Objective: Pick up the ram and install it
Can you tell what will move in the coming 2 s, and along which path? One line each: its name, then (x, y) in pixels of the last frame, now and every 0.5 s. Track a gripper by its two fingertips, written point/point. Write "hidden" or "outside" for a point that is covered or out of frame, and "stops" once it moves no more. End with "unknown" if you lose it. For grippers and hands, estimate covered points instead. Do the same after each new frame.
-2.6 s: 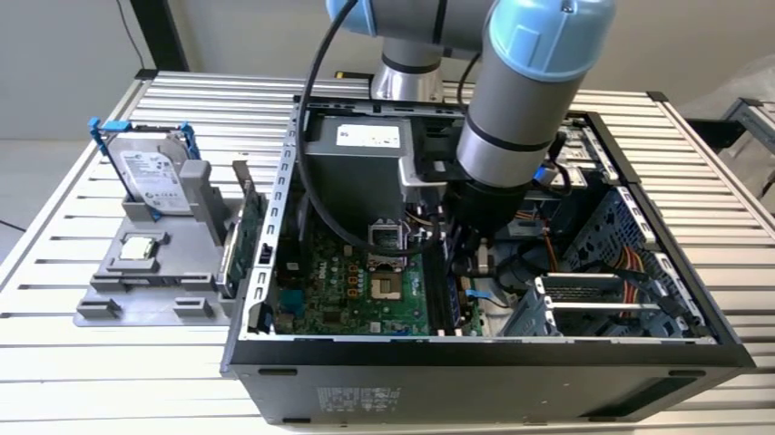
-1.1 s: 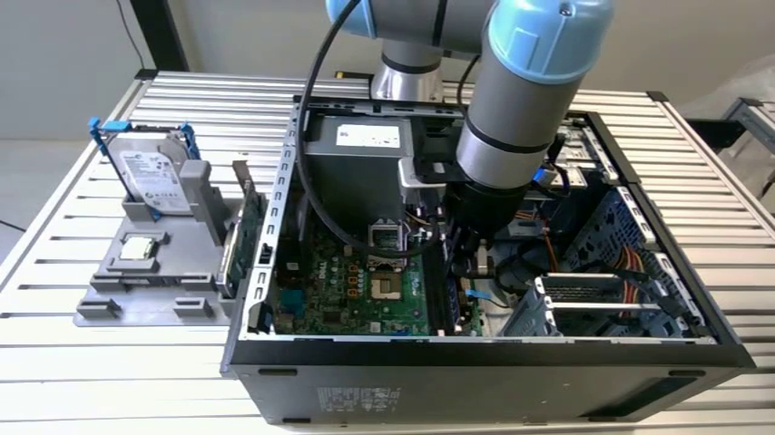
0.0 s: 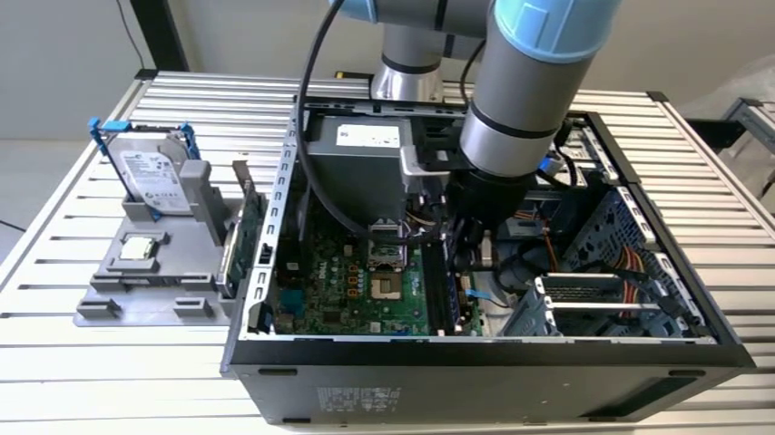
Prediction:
gripper: (455, 268)/(455, 268) (456, 264)/(456, 264) (458, 260)/(458, 260) (460, 255)/(460, 255) (461, 252)/(461, 252)

